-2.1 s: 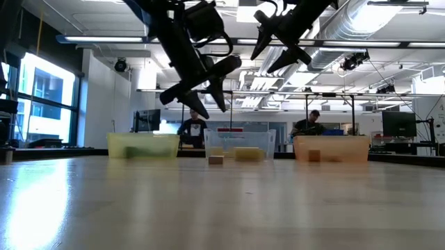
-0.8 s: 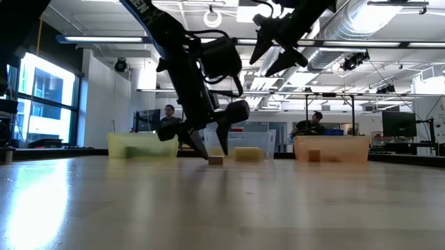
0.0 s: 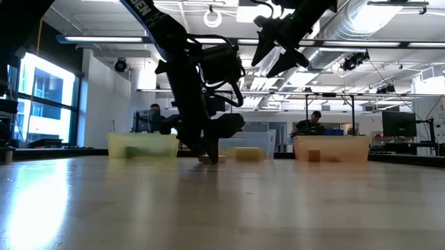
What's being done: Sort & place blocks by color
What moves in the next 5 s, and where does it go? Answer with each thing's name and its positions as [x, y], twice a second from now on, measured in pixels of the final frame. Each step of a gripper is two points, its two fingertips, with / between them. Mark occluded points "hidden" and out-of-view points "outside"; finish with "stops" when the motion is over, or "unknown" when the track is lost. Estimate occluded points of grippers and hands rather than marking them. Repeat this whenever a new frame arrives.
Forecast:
brown wooden block: [212, 159] [217, 139] [210, 101] [197, 52] [200, 9] hidden hidden hidden hidden hidden [229, 26]
robot's left gripper: [204, 161]/[211, 162] [211, 154]/[216, 154] [206, 102]/[209, 98] [196, 62]/[197, 54] [198, 14]/[195, 2] outside outside outside outside [216, 3]/outside [206, 28]/[203, 11]
robot's right gripper: [252, 67]/[266, 78] [250, 64]/[264, 77] [245, 49]/[256, 68] [228, 15]/[231, 36] outside/[223, 20] outside outside outside outside outside [227, 22]/[228, 23]

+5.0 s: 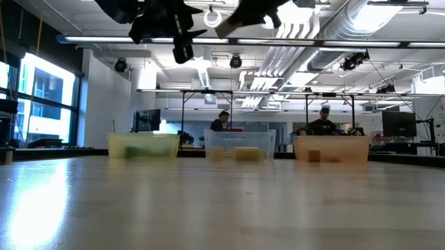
brown wooden block: [229, 26] [282, 79] [296, 105] [309, 130] [322, 156] stops
robot's left gripper: [206, 28]/[203, 11] [201, 35]/[199, 20] [208, 46]/[208, 31] [218, 45]/[220, 31] [217, 32]/[220, 17] [194, 5]/outside outside outside [113, 17]/outside [109, 48]/[95, 30] [112, 58]/[100, 42]
robot's right gripper: [227, 22]/[228, 23] [278, 74]/[280, 74] [312, 98]/[314, 98] [318, 125]/[320, 125] [318, 130]/[324, 130] [300, 116]/[306, 118] [264, 85]/[270, 89] [224, 47]/[231, 55] [210, 26]/[217, 38] [209, 18]/[216, 31] outside

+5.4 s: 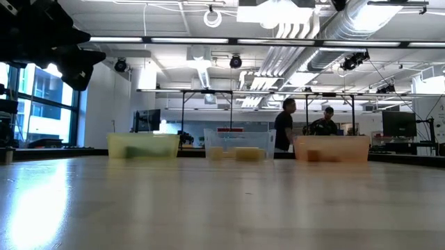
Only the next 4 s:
robot's right gripper: outside [334, 6]/[331, 20] [350, 24]/[342, 37] [350, 47]/[342, 59] [349, 59]/[342, 71] stops

